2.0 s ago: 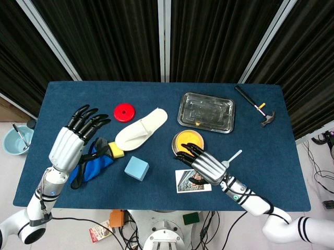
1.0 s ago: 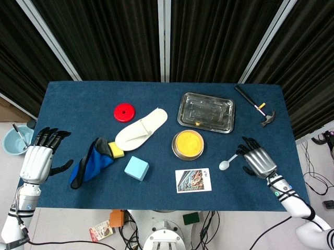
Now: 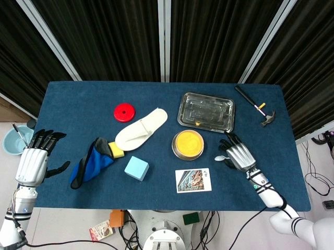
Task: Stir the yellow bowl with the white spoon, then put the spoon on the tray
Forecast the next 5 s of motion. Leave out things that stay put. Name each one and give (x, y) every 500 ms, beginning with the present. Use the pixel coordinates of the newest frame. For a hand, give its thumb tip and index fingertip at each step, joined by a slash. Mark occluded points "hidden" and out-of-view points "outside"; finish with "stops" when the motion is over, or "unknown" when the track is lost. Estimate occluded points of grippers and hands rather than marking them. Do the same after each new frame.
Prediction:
white plastic spoon: (227, 158) (226, 150) (226, 150) (226, 151) (231, 144) (209, 137) (192, 139) stops
left hand: (69, 162)/(66, 135) (67, 163)/(64, 136) (68, 163)/(66, 136) (68, 163)/(65, 136) (68, 164)/(65, 136) (66, 164)/(63, 137) (63, 166)/(59, 139) (61, 166)/(57, 140) stops
right hand: (224, 160)/(219, 149) (221, 151)/(217, 140) (233, 154)/(231, 145) (232, 153)/(231, 145) (238, 145)/(236, 137) (217, 137)/(213, 128) (199, 138)/(193, 127) (204, 135)/(197, 124) (200, 139)/(195, 130) (197, 139)/(192, 129) (198, 138)/(192, 128)

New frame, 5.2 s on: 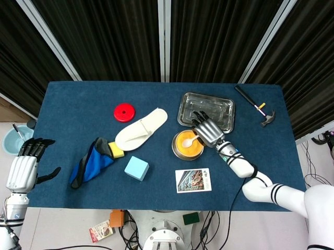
white plastic spoon: (193, 139) (195, 136) (197, 133) (193, 134) (194, 134) (200, 129) (194, 131) (195, 129) (196, 129) (191, 132) (192, 129)
right hand: (198, 137)/(193, 128) (200, 134)/(192, 125) (200, 130)/(188, 123) (196, 129)/(184, 124) (198, 130)/(185, 126) (203, 126)/(191, 121) (197, 126)/(185, 122) (198, 126)/(187, 119) (199, 126)/(188, 118) (194, 129)/(184, 122) (194, 126)/(184, 118)

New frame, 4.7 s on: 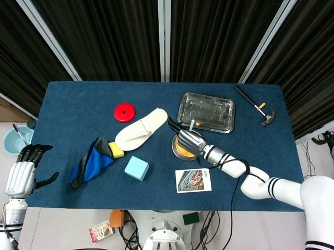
white plastic spoon: (189, 133) (193, 126) (193, 131) (192, 131) (191, 130) (189, 129) (190, 127) (189, 130) (188, 132) (198, 123) (205, 118)
left hand: (58, 173)/(53, 147) (61, 172)/(55, 146) (63, 171)/(58, 145) (64, 171)/(60, 145) (64, 172)/(59, 146) (63, 172)/(58, 146) (63, 172)/(58, 146) (63, 172)/(58, 147) (63, 172)/(58, 147) (65, 171)/(60, 145) (66, 171)/(62, 145)
right hand: (193, 130)/(182, 123) (196, 123)/(185, 115) (197, 126)/(185, 122) (196, 127)/(185, 121) (194, 127)/(183, 120) (193, 126)/(180, 118) (193, 125)/(181, 116) (193, 128)/(181, 120) (192, 129)/(181, 121) (202, 121)/(191, 116) (211, 118)/(206, 107)

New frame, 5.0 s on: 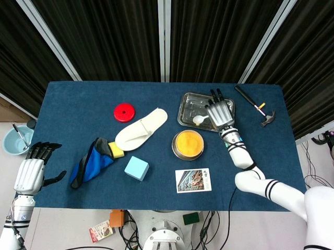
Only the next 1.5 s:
right hand: (211, 118)/(206, 107) (207, 115)/(201, 104) (216, 118)/(211, 102) (221, 119)/(217, 101)

